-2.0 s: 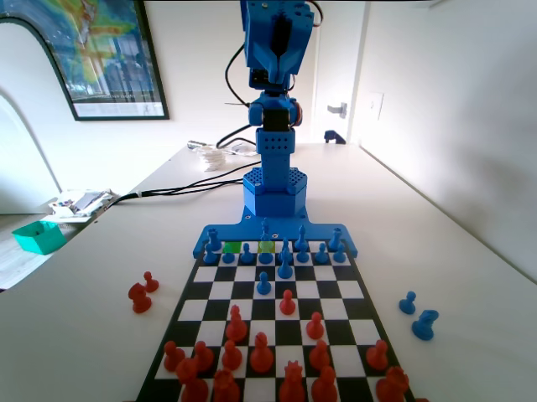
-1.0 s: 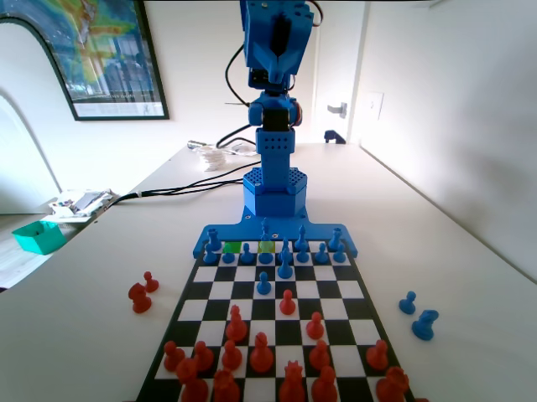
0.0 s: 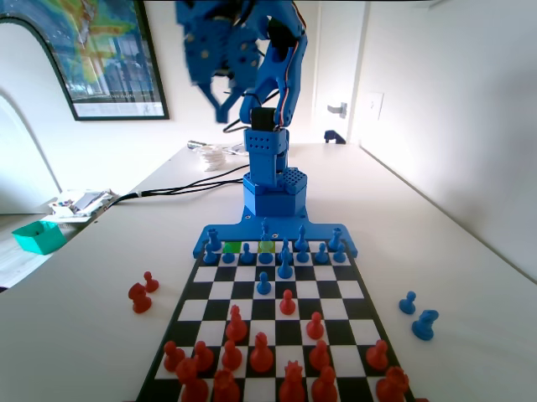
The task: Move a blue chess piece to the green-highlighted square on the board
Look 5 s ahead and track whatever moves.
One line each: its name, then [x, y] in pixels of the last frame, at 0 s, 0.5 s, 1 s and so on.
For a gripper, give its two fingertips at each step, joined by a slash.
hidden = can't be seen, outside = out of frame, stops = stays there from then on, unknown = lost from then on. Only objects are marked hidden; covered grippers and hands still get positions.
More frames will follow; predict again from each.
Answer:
blue rook: [214, 240] [214, 240] [214, 240] [214, 240] [214, 239] [214, 238] [215, 236] [230, 233] [241, 237] [246, 240] [248, 240]
gripper: [219, 147]/[219, 147] [199, 197]/[202, 197] [194, 234]/[205, 234] [200, 247]/[212, 248] [205, 252]/[217, 252] [207, 255]/[216, 255] [210, 253]/[214, 252] [225, 244]/[228, 243] [237, 253]/[241, 252] [244, 257]/[247, 256] [245, 258]/[251, 254]

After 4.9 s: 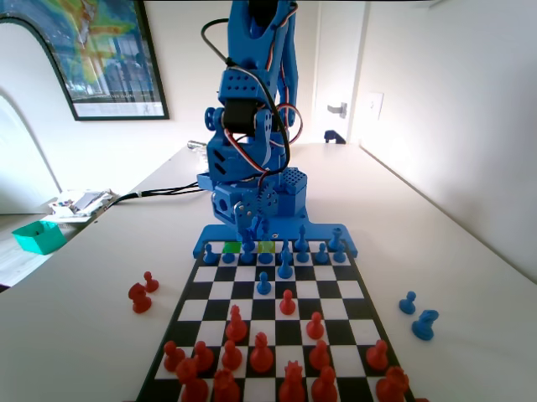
blue king: [266, 235] [266, 235] [266, 235] [266, 235] [266, 235] [266, 235] [266, 235] [266, 235] [266, 235] [267, 232] [268, 221]
gripper: [245, 258]/[250, 255] [246, 252]/[255, 246] [239, 236]/[249, 229] [242, 211]/[255, 206] [257, 234]/[271, 231] [273, 237]/[283, 229] [279, 241]/[286, 230] [275, 242]/[281, 231] [266, 242]/[273, 232] [266, 246]/[268, 244] [273, 236]/[274, 234]

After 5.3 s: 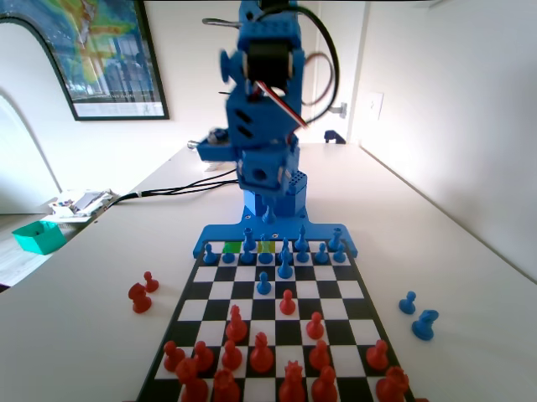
blue king: [268, 209] [240, 197] [224, 224] [230, 234] stops
gripper: [272, 219]/[273, 217] [242, 204]/[245, 202] [224, 231]/[227, 229] [227, 244]/[230, 243] [229, 248]/[236, 243] [227, 233]/[240, 225] [229, 197]/[229, 197] [255, 158]/[255, 158] [266, 125]/[266, 125] [271, 104]/[271, 104] [271, 101]/[271, 101]

